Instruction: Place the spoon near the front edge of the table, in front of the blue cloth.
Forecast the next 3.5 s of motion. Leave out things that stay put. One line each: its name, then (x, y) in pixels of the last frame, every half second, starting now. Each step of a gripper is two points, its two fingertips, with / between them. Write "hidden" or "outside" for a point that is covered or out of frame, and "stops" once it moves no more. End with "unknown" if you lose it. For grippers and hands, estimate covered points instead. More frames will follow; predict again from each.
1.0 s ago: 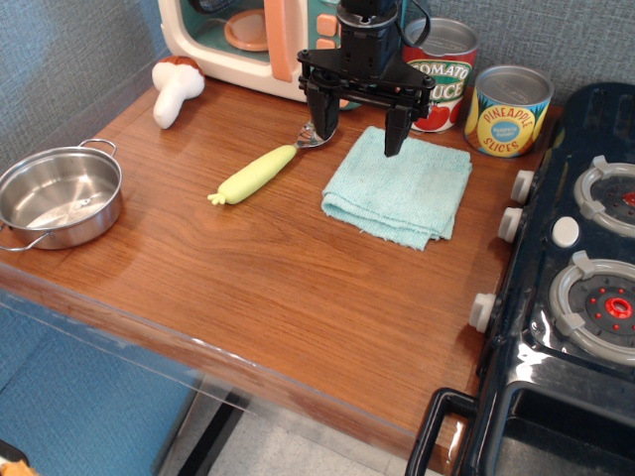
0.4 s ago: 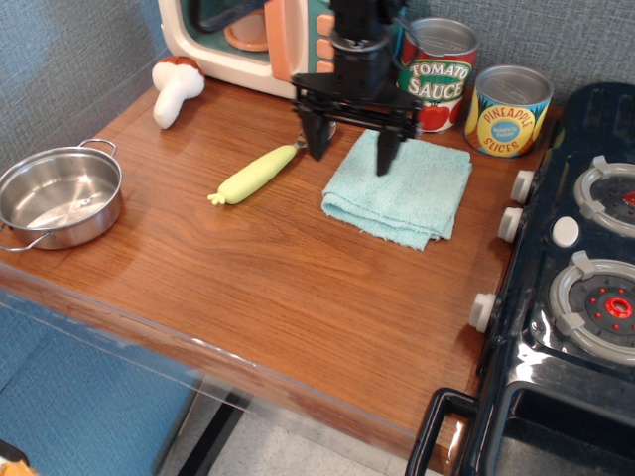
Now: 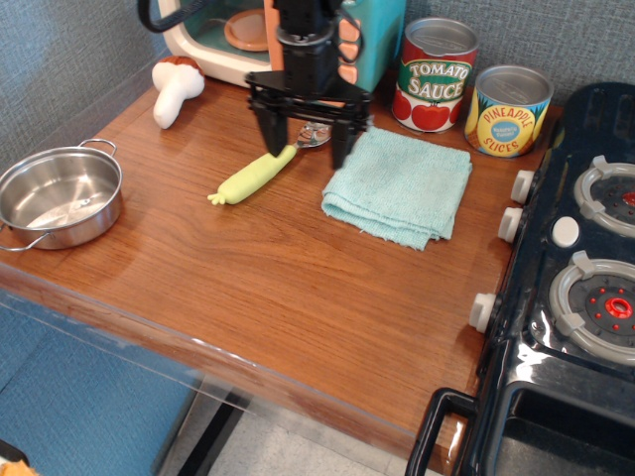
spoon with yellow-green handle: (270, 165) (270, 165) (270, 165) (278, 172) (319, 211) (334, 277) (324, 297) (325, 296)
black robot gripper: (276, 156)/(338, 169) (249, 165)/(303, 183) (244, 169)/(285, 185) (259, 178)/(289, 190) (300, 215)/(335, 222) (311, 284)/(353, 297) (300, 303)/(347, 320) (297, 299)/(370, 326)

